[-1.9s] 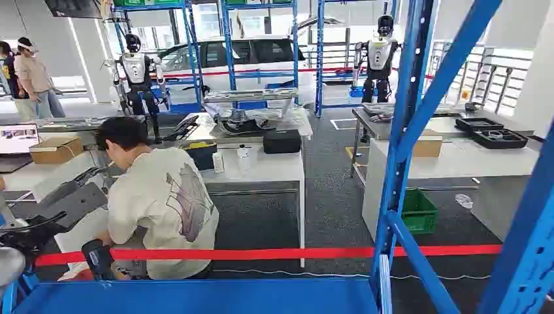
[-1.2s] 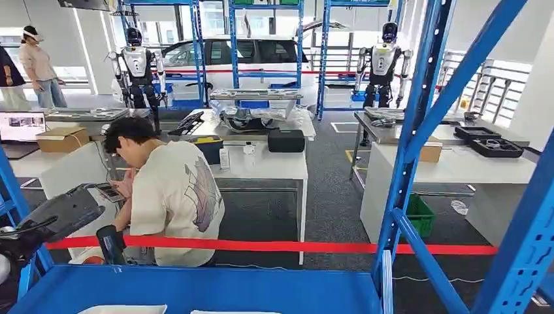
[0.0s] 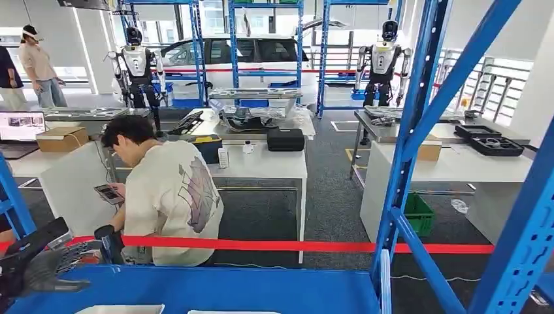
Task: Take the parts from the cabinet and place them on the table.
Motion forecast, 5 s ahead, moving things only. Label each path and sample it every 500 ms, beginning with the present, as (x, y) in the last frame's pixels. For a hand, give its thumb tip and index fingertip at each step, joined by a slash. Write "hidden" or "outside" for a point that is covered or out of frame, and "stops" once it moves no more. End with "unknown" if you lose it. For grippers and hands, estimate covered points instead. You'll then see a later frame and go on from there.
white curved plastic panel: (119, 311) (119, 311) (119, 311) (119, 311) (117, 311) (114, 310) (105, 310) (85, 309) (64, 309) (54, 311) (48, 311)
left robot hand: (90, 284)/(100, 252) (91, 277)/(99, 249) (98, 281)/(105, 252) (122, 301)/(128, 279) (138, 313)/(145, 307) outside outside outside outside outside outside

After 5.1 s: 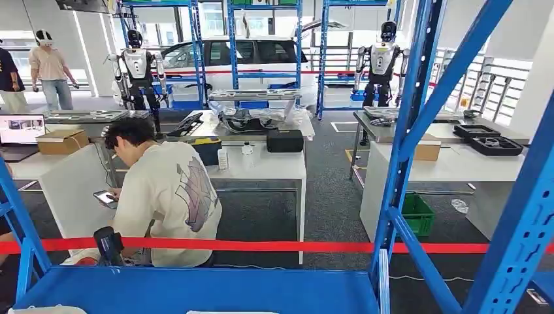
white curved plastic panel: (48, 311) (64, 311) (76, 310) (82, 308) (85, 306) (87, 303) stops
left robot hand: outside (106, 311)/(111, 297) (52, 256)/(55, 224) (66, 248)/(70, 215) (70, 259)/(71, 229) (69, 284)/(65, 258) (130, 279)/(132, 255) (143, 274)/(144, 252) (137, 291)/(122, 259) (117, 302)/(101, 267) (109, 305)/(92, 268)

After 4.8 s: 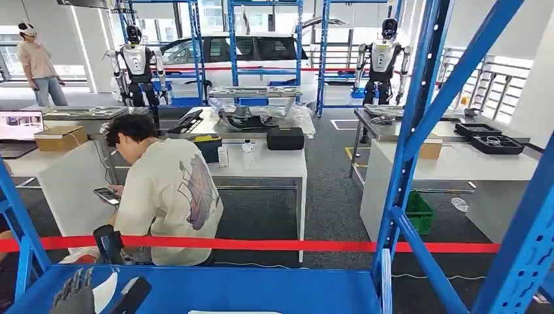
white curved plastic panel: (87, 302) (89, 302) (89, 302) (89, 301) (84, 299) (76, 298) (70, 298) stops

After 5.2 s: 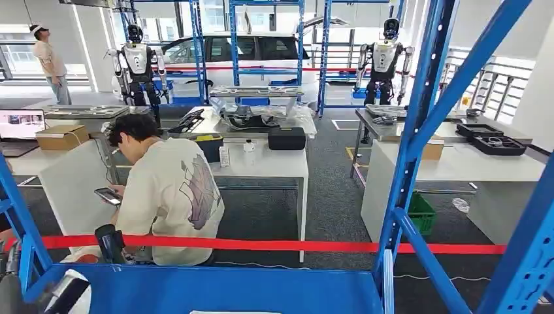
white curved plastic panel: (69, 298) (69, 298) (68, 298) (68, 298) (68, 298) (62, 296) (55, 294) (29, 292) (11, 293) (7, 297) (42, 227)
left robot hand: (45, 291)/(19, 242) (85, 295)/(61, 240) (66, 312)/(38, 280) (59, 313)/(28, 306) outside outside outside outside outside outside (42, 276)/(21, 265)

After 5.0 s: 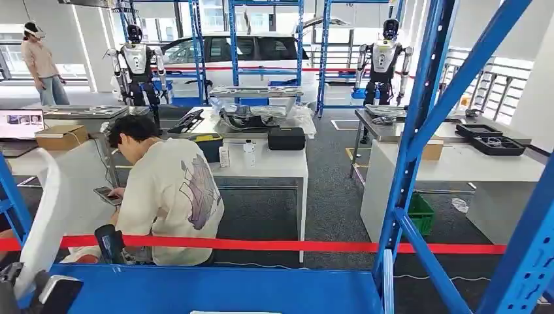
white curved plastic panel: (42, 227) (169, 223) (186, 239) (154, 250) (121, 262) (89, 274) (62, 271) (50, 274) (48, 277) (45, 277) (52, 275)
left robot hand: (42, 276)/(21, 265) (153, 286)/(145, 275) (168, 309)/(163, 299) outside outside outside outside outside outside outside outside

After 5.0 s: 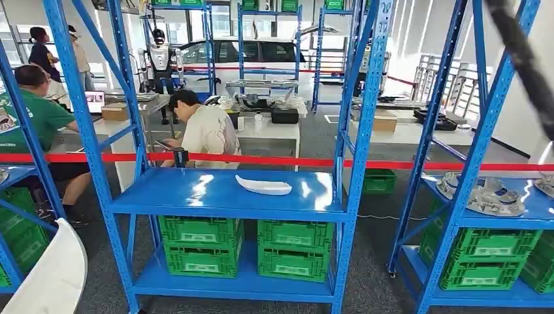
white curved plastic panel: (52, 275) (66, 278) (67, 280) (76, 281) (69, 280) (70, 280) (73, 279) (62, 283) (88, 283) (88, 285) (72, 286)

